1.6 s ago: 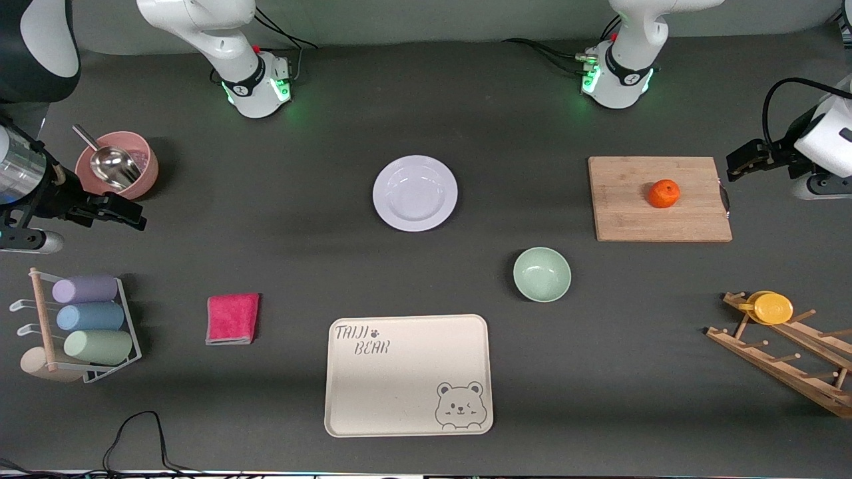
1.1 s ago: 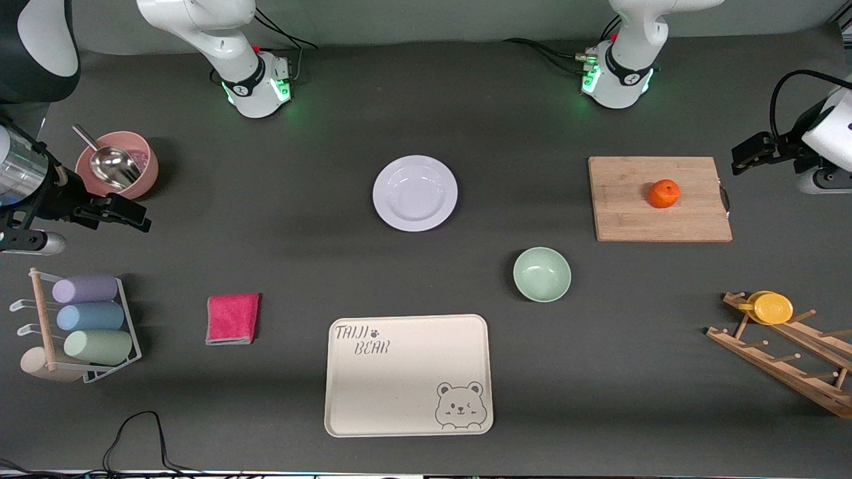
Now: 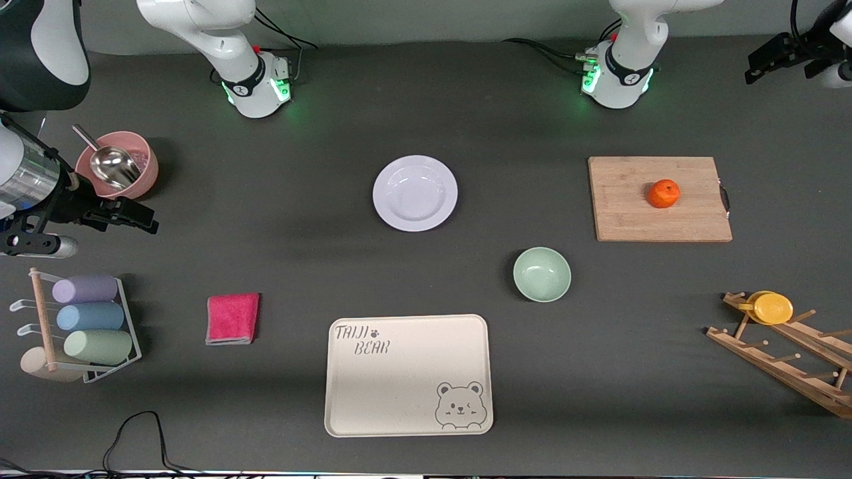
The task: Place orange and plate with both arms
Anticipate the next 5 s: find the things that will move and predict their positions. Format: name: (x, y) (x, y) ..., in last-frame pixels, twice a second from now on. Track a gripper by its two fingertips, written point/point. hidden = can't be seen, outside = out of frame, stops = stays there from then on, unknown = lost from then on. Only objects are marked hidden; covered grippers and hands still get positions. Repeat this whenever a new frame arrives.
orange: (664, 193) (664, 193) (664, 193) (664, 193) (663, 194) (663, 194) (662, 195) (662, 196) (689, 189) (747, 169) (730, 156)
robot's left gripper: (749, 79)/(805, 73) (716, 114)/(765, 110) (672, 150)/(712, 148) (652, 175)/(689, 174) (649, 182)/(685, 180) (646, 184)/(681, 182) (647, 185)/(676, 183) (651, 185)/(672, 184) (656, 182)/(678, 180) (734, 158)/(764, 155) (733, 136)/(769, 134)
robot's right gripper: (108, 227)/(155, 229) (110, 227)/(157, 229) (105, 227)/(153, 229) (107, 226)/(155, 228) (108, 226)/(156, 227) (112, 226)/(159, 227) (116, 226)/(162, 227) (141, 223)/(183, 223) (170, 218)/(207, 219) (193, 209)/(226, 210) (214, 204)/(245, 203)

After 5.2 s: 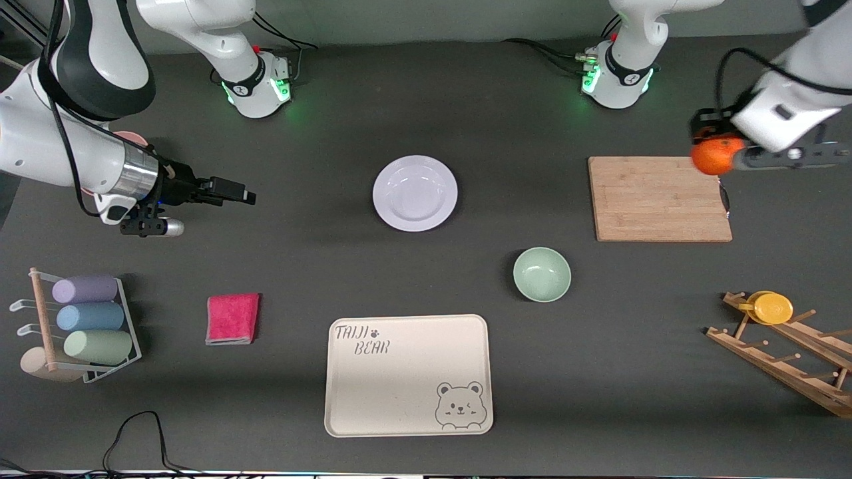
orange: (716, 154) (534, 177) (466, 182) (413, 188) stops
robot's left gripper: (695, 139)/(729, 137) (519, 164)/(548, 159) (406, 170)/(429, 162) (397, 180)/(418, 174) (396, 182)/(416, 177) (392, 184)/(421, 177) (413, 203)/(447, 192) (513, 223)/(555, 210) (653, 198)/(704, 189) (750, 169)/(806, 158) (748, 170)/(803, 162)
robot's right gripper: (224, 201)/(254, 200) (247, 202)/(272, 197) (269, 200)/(289, 193) (282, 200)/(298, 191) (296, 205)/(307, 194) (306, 204)/(317, 195) (339, 205)/(351, 194) (357, 203)/(369, 192) (368, 197)/(380, 185) (376, 195)/(386, 183) (382, 196)/(388, 189)

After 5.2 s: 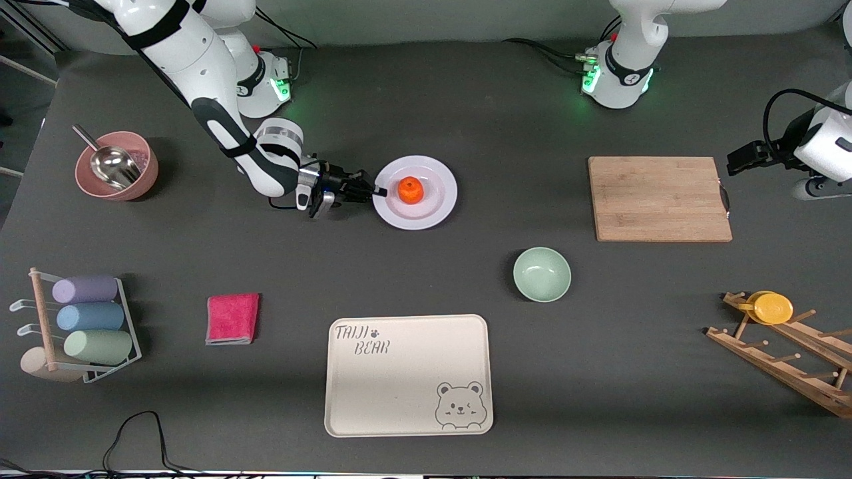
orange: (410, 190) (412, 194) (420, 210) (425, 232) (422, 270) (415, 324) (409, 361) stops
pale lilac plate: (415, 193) (417, 198) (425, 215) (430, 237) (427, 276) (421, 329) (414, 366) stops
robot's right gripper: (385, 194)/(387, 193) (387, 198)/(388, 196) (395, 209)/(396, 208) (399, 232)/(400, 231) (393, 265)/(394, 265) (384, 327)/(385, 327) (376, 362)/(377, 362) stops

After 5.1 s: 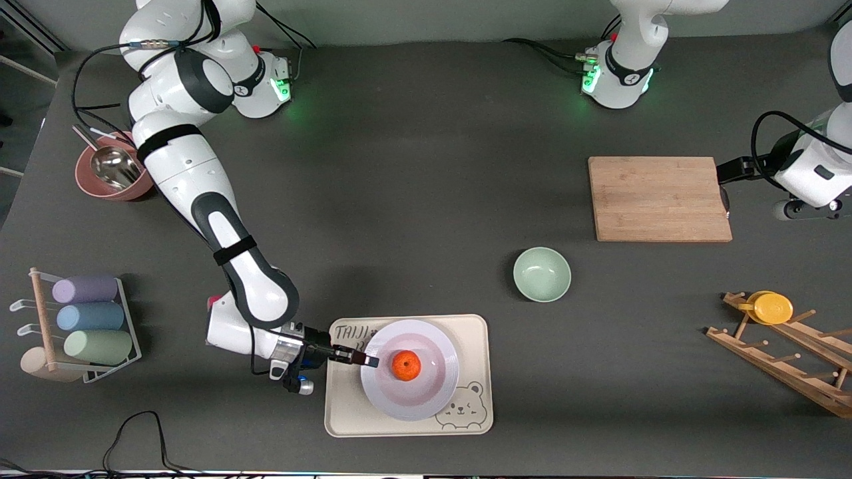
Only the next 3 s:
robot's right gripper: (376, 363)/(378, 363) (373, 363)/(378, 364) (357, 366)/(376, 366) (352, 368)/(374, 366) (296, 378)/(327, 369) (250, 339)/(291, 327) (177, 259)/(224, 252)

